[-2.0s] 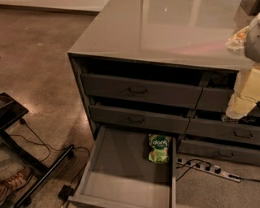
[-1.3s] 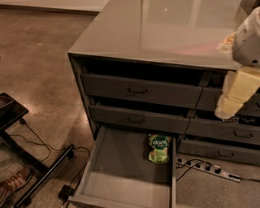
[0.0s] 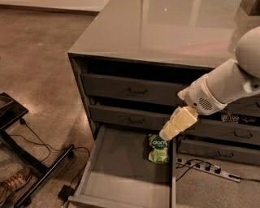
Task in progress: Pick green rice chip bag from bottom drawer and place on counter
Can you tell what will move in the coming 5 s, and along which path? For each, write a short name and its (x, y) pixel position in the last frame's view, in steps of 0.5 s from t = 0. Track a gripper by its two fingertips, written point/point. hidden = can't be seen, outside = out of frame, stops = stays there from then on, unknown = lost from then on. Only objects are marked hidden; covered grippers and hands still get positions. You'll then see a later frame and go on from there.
robot gripper: (163, 137)/(180, 96) (144, 139)/(163, 107) (131, 137)/(153, 111) (125, 133)/(150, 112) (126, 132)/(152, 116) (131, 132)/(157, 120) (143, 130)/(168, 128) (154, 131)/(177, 136) (157, 132)/(180, 139) (156, 132)/(178, 140) (155, 133)/(177, 141)

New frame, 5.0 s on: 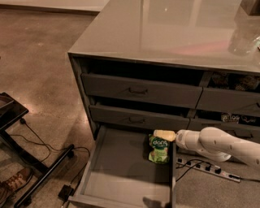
robot gripper: (155, 133)/(177, 141) (152, 130)/(171, 140) (149, 129)/(167, 140) (149, 128)/(165, 140) (148, 128)/(165, 140) (145, 135)/(162, 145) (143, 139)/(161, 148) (141, 140)/(161, 148) (140, 141)/(160, 149) (142, 140)/(161, 148) (142, 140)/(161, 149)

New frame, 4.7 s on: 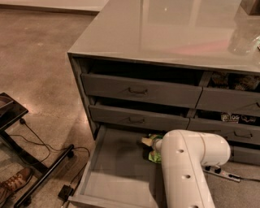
green rice chip bag: (159, 149) (159, 149) (159, 149) (159, 149) (158, 149) (157, 149) (157, 149) (155, 149) (151, 148) stops
robot gripper: (143, 140)/(162, 148) (142, 140)/(161, 149) (142, 139)/(161, 149) (142, 140)/(161, 150) (140, 141)/(160, 151) (140, 142)/(159, 151) (141, 142)/(158, 151) (146, 144)/(155, 149) (150, 146)/(153, 148) stops

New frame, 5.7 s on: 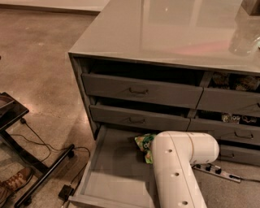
green rice chip bag: (151, 148) (154, 151) (157, 154) (160, 155) (161, 156) (162, 155) (164, 153) (169, 151) (169, 151) (165, 151) (162, 151)
robot gripper: (152, 146)/(154, 148) (156, 149)/(158, 151) (160, 152)/(162, 154) (163, 154)/(164, 156) (164, 154)/(165, 156) (165, 153)/(166, 155) (167, 151)/(168, 154) (173, 150)/(174, 152) (173, 149)/(174, 152) (171, 149)/(171, 152) (168, 149)/(169, 152)

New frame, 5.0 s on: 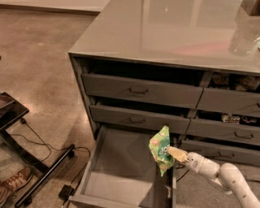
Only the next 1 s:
green rice chip bag: (162, 151) (154, 153) (147, 156)
robot gripper: (168, 149)/(169, 152) (160, 152)/(161, 154) (153, 154)/(154, 157)

